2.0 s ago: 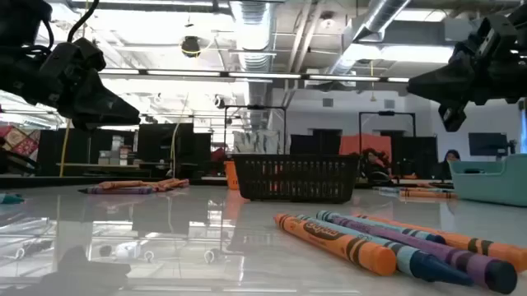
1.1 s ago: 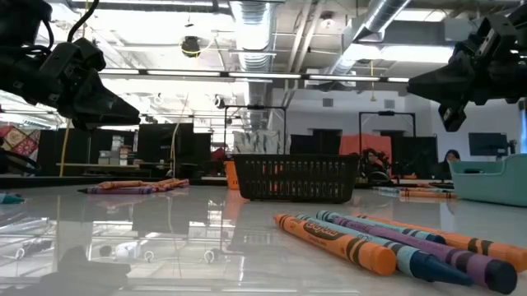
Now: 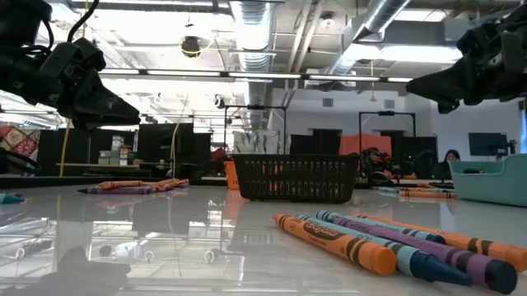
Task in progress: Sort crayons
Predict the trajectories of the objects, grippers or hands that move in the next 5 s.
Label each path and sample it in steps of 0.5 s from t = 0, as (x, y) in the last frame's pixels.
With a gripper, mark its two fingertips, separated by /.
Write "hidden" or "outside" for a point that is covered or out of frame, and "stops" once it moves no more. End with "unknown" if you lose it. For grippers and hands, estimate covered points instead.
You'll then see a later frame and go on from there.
robot's right gripper: (409, 87)/(407, 90) (409, 87)/(407, 89) (411, 40)/(409, 45) outside outside/(352, 3) (333, 28)/(334, 32) (344, 71)/(346, 75) (393, 140)/(390, 141) (417, 171)/(415, 172) (423, 189)/(420, 189) (416, 195)/(415, 195)

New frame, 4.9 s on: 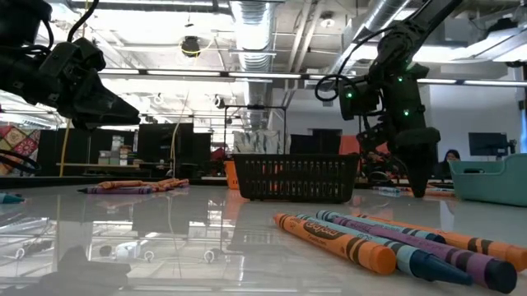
orange crayon: (428, 194) (428, 191) (423, 190) (422, 190) (420, 190) (420, 190) (420, 190) (420, 190) (419, 190) (415, 190) (409, 190)
robot's right gripper: (417, 197)/(415, 196) (421, 181)/(421, 179) (449, 178)/(456, 176) (458, 187)/(465, 184) (442, 189)/(450, 187) (396, 174)/(404, 174) (390, 184)/(398, 184) (397, 181)/(406, 181) (393, 188)/(402, 187) (395, 191)/(401, 191) (398, 190)/(399, 190)

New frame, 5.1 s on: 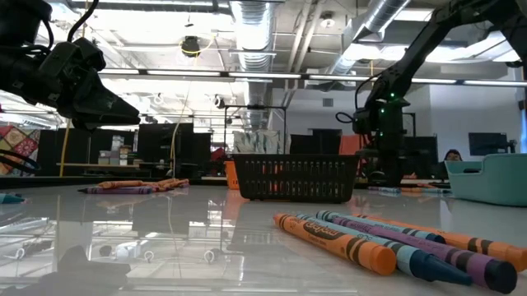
orange crayon: (408, 190) (368, 164) (329, 138) (289, 113) (243, 125) (251, 153) hidden hidden hidden hidden hidden
orange basket: (255, 175) (255, 175) (255, 175) (255, 175) (255, 175) (255, 175) (270, 177) stops
robot's right gripper: (398, 190)/(399, 190) (400, 182)/(400, 182) (372, 151)/(372, 151) (282, 99)/(282, 99) (234, 109)/(234, 109) (240, 143)/(240, 143) (263, 162)/(263, 162) (265, 163)/(265, 163) (264, 158)/(266, 157) (264, 144)/(264, 145) (271, 161)/(271, 161)

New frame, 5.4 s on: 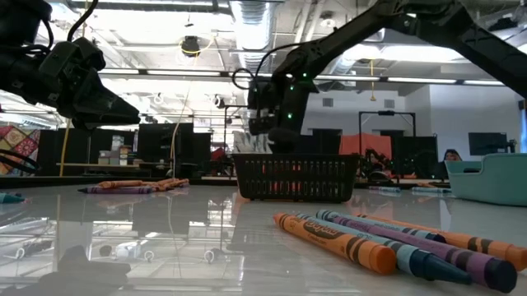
robot's left gripper: (138, 119)/(137, 114) (138, 119)/(137, 114) (138, 119)/(137, 114) (138, 119)/(137, 114) (138, 119)/(137, 114) (138, 119)/(137, 114) (142, 112)/(141, 106) (153, 93)/(156, 93) (137, 166)/(139, 166) (119, 155)/(122, 153) (123, 171)/(128, 173)
robot's right gripper: (275, 179)/(276, 179) (275, 177)/(277, 177) (278, 177)/(281, 178) (277, 177)/(280, 178) (268, 161)/(275, 164) (280, 108)/(283, 113) (293, 42)/(291, 53) (324, 30)/(316, 37) (403, 58)/(388, 57) (453, 57)/(439, 58) (456, 65)/(437, 62)

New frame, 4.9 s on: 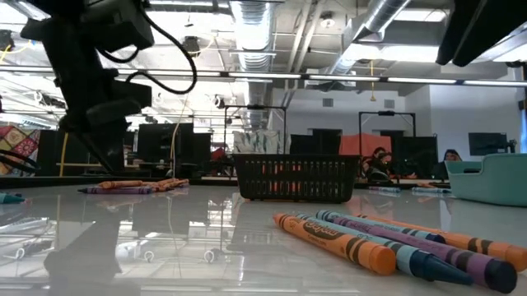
robot's left gripper: (117, 172)/(122, 173) (136, 175)/(141, 178) (129, 175)/(134, 178) (127, 177)/(132, 180) stops
robot's right gripper: (452, 66)/(435, 63) (483, 42)/(455, 44) (492, 36)/(463, 39) (491, 36)/(463, 39) (494, 35)/(464, 38) (497, 34)/(466, 38) (496, 34)/(466, 38) (497, 34)/(466, 38) (497, 34)/(466, 38) (497, 34)/(466, 38) (496, 28)/(465, 30)

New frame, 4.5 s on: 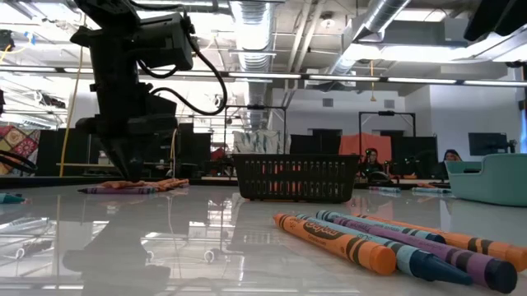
orange crayon: (124, 184) (125, 184) (130, 182) (134, 180) (137, 178) hidden hidden hidden hidden hidden hidden
purple crayon: (115, 191) (115, 191) (100, 195) (85, 198) (69, 205) (52, 215) (35, 226) (12, 244) (4, 248) (23, 237) (107, 182)
robot's left gripper: (131, 181)/(136, 181) (128, 181)/(132, 182) (122, 186)/(127, 188) (131, 191)/(133, 192) (134, 185)/(135, 186) (131, 185)/(133, 186) (131, 184)/(132, 186) (127, 184)/(129, 186) (128, 181)/(129, 183) (124, 162)/(125, 162) (115, 152)/(115, 152)
robot's right gripper: (497, 34)/(466, 38) (496, 28)/(465, 30) (498, 22)/(466, 25) (497, 22)/(466, 25) (498, 17)/(465, 22) outside/(302, 22) (92, 18)/(103, 60) outside/(8, 239) outside/(20, 285) (44, 288)/(46, 286) (201, 198)/(201, 197)

